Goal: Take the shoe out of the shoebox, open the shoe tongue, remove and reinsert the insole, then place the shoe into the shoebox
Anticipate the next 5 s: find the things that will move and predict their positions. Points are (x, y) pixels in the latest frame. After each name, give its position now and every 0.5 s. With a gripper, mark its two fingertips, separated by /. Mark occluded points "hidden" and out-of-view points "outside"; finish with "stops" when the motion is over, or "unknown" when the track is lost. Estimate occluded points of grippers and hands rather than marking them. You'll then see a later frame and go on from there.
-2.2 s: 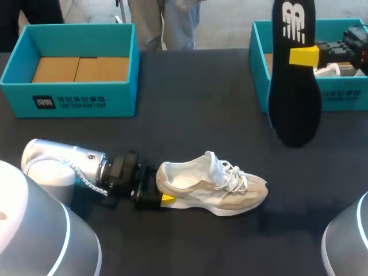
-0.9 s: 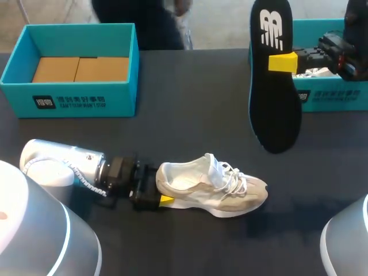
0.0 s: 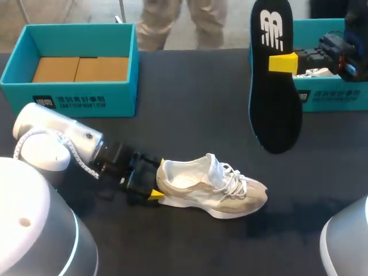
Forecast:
white and beige sneaker: (210, 189) (210, 189) (210, 189) (210, 189) (210, 189) (210, 189) (210, 189) (211, 187) (211, 185) (212, 183) (199, 174)
robot's left gripper: (169, 172)/(163, 195) (161, 166)/(150, 191) (160, 165)/(149, 190) (160, 161)/(149, 187) (164, 159)/(153, 186) (177, 147)/(168, 175) (197, 144)/(188, 171) (205, 152)/(199, 175) (203, 164)/(201, 172) (205, 162)/(205, 163) (197, 153)/(196, 154)

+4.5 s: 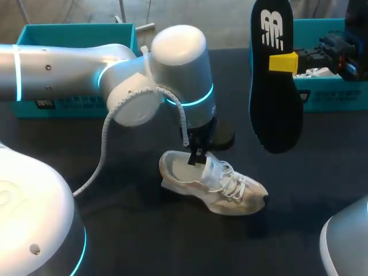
white and beige sneaker: (212, 183) (199, 174) (191, 169) (186, 175) (180, 187) (182, 197) (186, 202) (192, 203) (197, 204) stops
robot's left gripper: (205, 162)/(205, 163) (197, 153)/(196, 154) (193, 150)/(191, 152) (193, 153)/(191, 154) (185, 169)/(183, 169) (193, 179)/(191, 180) (194, 182)/(192, 183) (203, 182)/(199, 183) (219, 178)/(203, 181) (227, 143)/(199, 158) (211, 114)/(190, 135)

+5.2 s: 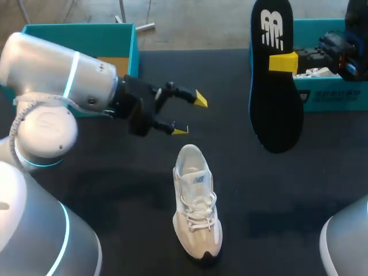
black and blue insole: (274, 77) (274, 77) (274, 78) (270, 79) (261, 78) (258, 75) (255, 74) (250, 76) (242, 77) (238, 77) (233, 81)
robot's left gripper: (205, 106)/(188, 129) (197, 100)/(186, 124) (192, 89)/(188, 113) (187, 79)/(187, 104) (185, 79)/(185, 104) (185, 79)/(185, 104) (185, 79)/(185, 104) (185, 79)/(185, 104) (185, 79)/(185, 104) (185, 79)/(185, 104) (192, 75)/(191, 100)
robot's right gripper: (268, 63)/(268, 63) (268, 63)/(268, 63) (268, 63)/(268, 63) (267, 67)/(267, 66) (253, 60)/(252, 60) (253, 54)/(253, 54) (247, 49)/(247, 50) (243, 54)/(242, 55) (235, 54)/(235, 55) (229, 54)/(229, 55) (228, 56)/(228, 57)

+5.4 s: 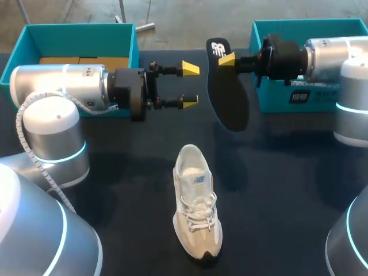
black and blue insole: (227, 86) (224, 86) (224, 85) (224, 85) (220, 85) (214, 87) (205, 88) (192, 89) (178, 90) (175, 87) (173, 84)
robot's left gripper: (199, 73)/(198, 98) (205, 71)/(204, 96) (216, 76)/(215, 89) (218, 77)/(217, 85) (220, 80)/(219, 82) (216, 81)/(216, 82) (192, 87)/(192, 89) (175, 85)/(175, 87) (172, 84)/(172, 86) (161, 81)/(161, 83) (164, 82)/(163, 83)
robot's right gripper: (218, 64)/(218, 65) (216, 64)/(216, 65) (216, 64)/(216, 65) (216, 64)/(216, 65) (217, 64)/(217, 64) (217, 59)/(217, 68) (224, 63)/(221, 89) stops

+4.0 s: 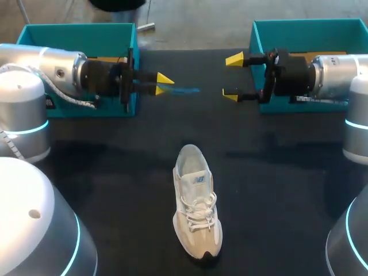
black and blue insole: (178, 90) (175, 87) (173, 84) (172, 84) (177, 94) (180, 106) (181, 115) stops
robot's left gripper: (172, 84)/(172, 86) (161, 81)/(161, 83) (164, 82)/(163, 83) (166, 85)/(165, 85) (171, 90)/(170, 90) (173, 97)/(172, 96) (174, 106)/(174, 104) stops
robot's right gripper: (225, 64)/(223, 91) (225, 64)/(223, 91) (225, 64)/(223, 91) (225, 64)/(223, 91) (225, 64)/(223, 91) (225, 64)/(223, 91) (225, 64)/(223, 91) (225, 65)/(227, 92) (215, 53)/(230, 83) (191, 50)/(219, 75) (168, 55)/(204, 72)

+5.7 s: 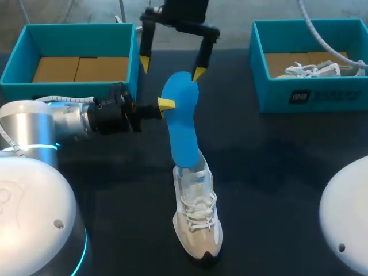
black and blue insole: (182, 117) (182, 117) (182, 117) (182, 117) (182, 117) (182, 117) (178, 109) (175, 101) (171, 94) (167, 84) (164, 75)
robot's left gripper: (174, 106)/(174, 105) (174, 106)/(174, 105) (174, 106)/(174, 105) (175, 106)/(174, 105) (175, 106)/(174, 105) (175, 106)/(174, 105) (171, 99)/(171, 98) (164, 92)/(163, 92) (164, 91)/(164, 91) (159, 81)/(159, 82) (158, 81)/(158, 82)
robot's right gripper: (147, 73)/(188, 80) (141, 66)/(181, 76) (171, 63)/(203, 79) (191, 62)/(212, 86) (201, 62)/(210, 90) (205, 71)/(210, 97) (209, 79)/(211, 104) stops

